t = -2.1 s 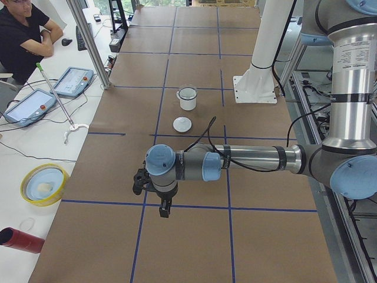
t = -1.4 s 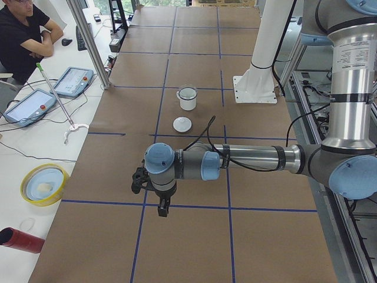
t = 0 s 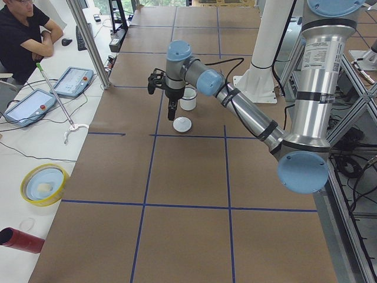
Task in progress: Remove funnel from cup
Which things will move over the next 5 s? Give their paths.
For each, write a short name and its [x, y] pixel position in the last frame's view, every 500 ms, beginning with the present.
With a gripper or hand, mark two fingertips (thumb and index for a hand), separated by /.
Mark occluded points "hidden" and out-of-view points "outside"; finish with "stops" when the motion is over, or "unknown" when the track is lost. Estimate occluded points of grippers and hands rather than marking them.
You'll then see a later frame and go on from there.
clear funnel: [187, 95] [187, 95] [187, 95] [187, 95] [187, 95] [187, 95] [187, 94] [187, 94] [185, 90] [181, 81] [178, 72]
human hand on the left: [42, 32]/[45, 31] [42, 32]/[45, 31] [42, 32]/[45, 31] [42, 32]/[45, 31] [42, 32]/[45, 31] [42, 32]/[45, 31] [43, 24]/[44, 21] [43, 15]/[43, 11] [43, 10]/[42, 5] stops
robot's left gripper: [171, 121]/[173, 105] [178, 102]/[180, 89] [184, 98]/[186, 87] [188, 101]/[189, 91] [188, 103]/[189, 96] [188, 101]/[189, 99] [188, 100]/[189, 99] [188, 100]/[188, 99] [186, 98]/[186, 97] [186, 93]/[186, 93] [179, 82]/[179, 82]

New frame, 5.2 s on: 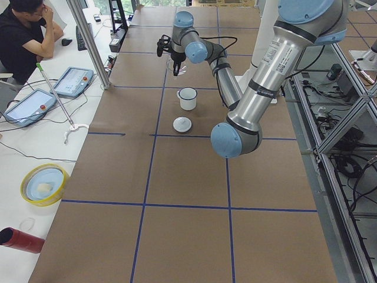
clear funnel: [176, 68] [159, 70] [148, 78] [143, 88] [137, 99] [134, 107] [134, 111] [135, 115] [135, 116] stops
robot's left gripper: [176, 77]/[176, 76] [157, 78]/[158, 77] [138, 87]/[138, 86] [127, 99]/[127, 98] [132, 108]/[133, 108] [134, 115]/[134, 115] [135, 119]/[135, 119] [135, 120]/[136, 120] [135, 121]/[136, 119] [135, 123]/[139, 116] [135, 111]/[142, 102]

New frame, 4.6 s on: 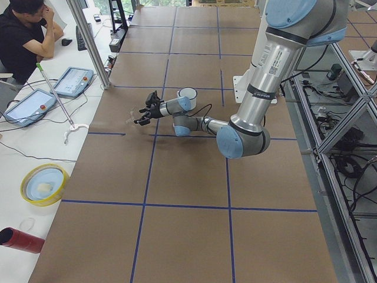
human hand on the left: [44, 11]/[43, 6] [43, 11]/[42, 5] [44, 11]/[43, 6] [45, 11]/[44, 6] [50, 14]/[50, 10] [59, 25]/[63, 22] [67, 44]/[73, 40] [69, 40]/[74, 37] stops
human hand on the right: [38, 56]/[38, 61] [38, 56]/[38, 61] [38, 56]/[38, 61] [38, 56]/[38, 61] [37, 56]/[38, 61] [36, 46]/[36, 49] [34, 3]/[31, 1] stops
robot's left gripper: [135, 122]/[140, 113] [136, 110]/[144, 100] [143, 110]/[152, 100] [158, 116]/[164, 105] [168, 121]/[171, 110] [173, 125]/[176, 114] [176, 125]/[178, 115] [180, 127]/[181, 118] stops

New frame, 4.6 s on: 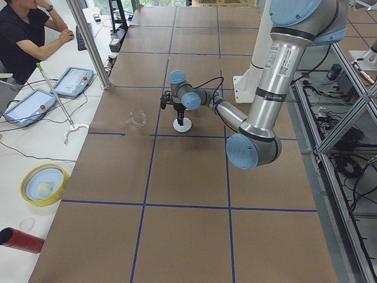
white round lid: [182, 124] [182, 123] [182, 122] [183, 114] [185, 99] [187, 93] [190, 89] [189, 90] stops
human hand on the right: [37, 4]/[33, 1] [36, 4]/[33, 1] [36, 4]/[33, 1] [36, 4]/[32, 1] [36, 4]/[32, 1] [35, 8]/[31, 7] [34, 14]/[30, 15] outside outside outside outside
robot's left gripper: [182, 126]/[183, 119] [182, 126]/[183, 120] [182, 123]/[183, 119] [184, 116]/[184, 112] [185, 99]/[185, 95] [193, 88]/[193, 84] [191, 88]/[190, 84] [189, 89]/[189, 85] stops

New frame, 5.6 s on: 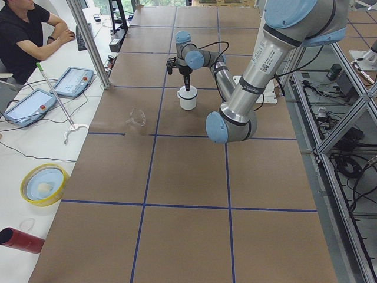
robot's left gripper: [188, 91]/[188, 88] [188, 92]/[188, 85] [188, 92]/[188, 82] [187, 85]/[187, 75] [174, 83]/[175, 70] [153, 104]/[160, 93] [130, 141]/[142, 129] [140, 185]/[150, 168] [157, 203]/[163, 183] [164, 207]/[168, 186] [170, 211]/[174, 189]

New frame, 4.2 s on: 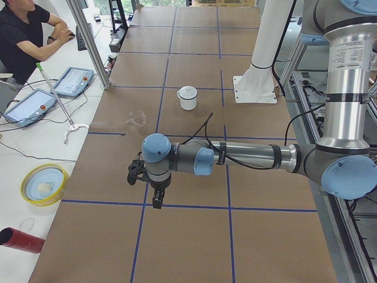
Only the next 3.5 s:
robot's left gripper: [160, 205]/[165, 184] [167, 209]/[171, 187] [171, 212]/[175, 190] stops

